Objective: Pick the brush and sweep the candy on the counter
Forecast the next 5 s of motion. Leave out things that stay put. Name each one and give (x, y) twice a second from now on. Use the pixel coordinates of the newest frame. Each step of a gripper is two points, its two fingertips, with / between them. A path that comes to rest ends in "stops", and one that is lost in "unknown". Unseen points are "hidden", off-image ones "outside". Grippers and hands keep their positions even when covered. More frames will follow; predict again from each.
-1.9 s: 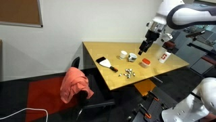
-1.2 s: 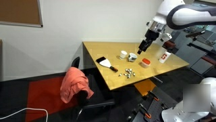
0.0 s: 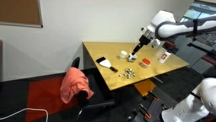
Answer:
gripper: (136, 51)/(133, 54) (133, 52)/(129, 55) (127, 58)/(124, 61) (125, 62)/(122, 66) (124, 63)/(121, 66) (122, 63)/(118, 66) (120, 63)/(116, 67) (119, 64)/(114, 67) (117, 64)/(113, 67) stops

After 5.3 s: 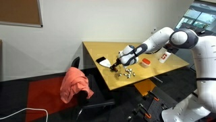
white brush with black bristles: (106, 64) (106, 64) (106, 64) (107, 62) (109, 61) (115, 68) (120, 68) (125, 67) (124, 67) (123, 68) (123, 69)
gripper: (116, 66)/(112, 69) (114, 67)/(112, 69) (114, 68)/(112, 69) (115, 65)/(113, 66) (117, 64)/(116, 66) (124, 68)/(123, 70) (135, 65)/(135, 67) (134, 61)/(136, 63) (130, 60)/(132, 62) (130, 61)/(132, 64) (129, 62)/(130, 64)

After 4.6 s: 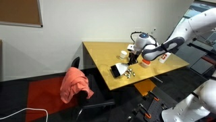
white brush with black bristles: (123, 68) (123, 69) (124, 70) (126, 71) (131, 72) (137, 72) (143, 72) (144, 70) (138, 67) (131, 63) (123, 59)
pile of wrapped candies: (128, 73) (128, 73) (128, 73) (128, 73) (130, 73) (132, 73) (134, 73) stops
gripper: (130, 61)/(131, 64) (129, 62)/(130, 64) (130, 63)/(131, 66) (133, 65)/(134, 67) (138, 66)/(139, 69) (143, 65)/(145, 68) (148, 65)/(150, 67) (151, 64)/(153, 66) (146, 62)/(147, 64) (138, 60)/(138, 62) (131, 57)/(132, 59)

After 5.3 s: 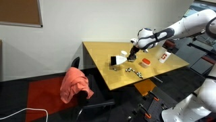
white brush with black bristles: (122, 60) (121, 64) (122, 68) (129, 69) (136, 69) (143, 69) (143, 68) (140, 66) (138, 65) (138, 66) (139, 67)
pile of wrapped candies: (134, 73) (134, 73) (134, 73) (135, 73) (137, 73) (138, 73) stops
gripper: (130, 57)/(130, 59) (128, 60)/(129, 62) (129, 64)/(130, 66) (135, 66)/(136, 68) (143, 65)/(145, 66) (149, 63)/(151, 65) (151, 63)/(153, 65) (148, 62)/(149, 64) (146, 61)/(146, 63) (145, 62)/(145, 64) (146, 64)/(147, 66)

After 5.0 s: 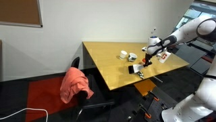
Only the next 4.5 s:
white brush with black bristles: (139, 67) (144, 68) (144, 67) (137, 60) (129, 55) (126, 56) (123, 59) (122, 61) (120, 62) (120, 62)
gripper: (146, 64)/(147, 66) (151, 65)/(152, 67) (151, 63)/(152, 65) (145, 57)/(145, 59) (136, 53)/(136, 55) (134, 54)/(134, 56) (130, 58)/(130, 60) (128, 60)/(128, 62) (127, 62)/(127, 64) (126, 59)/(126, 63)

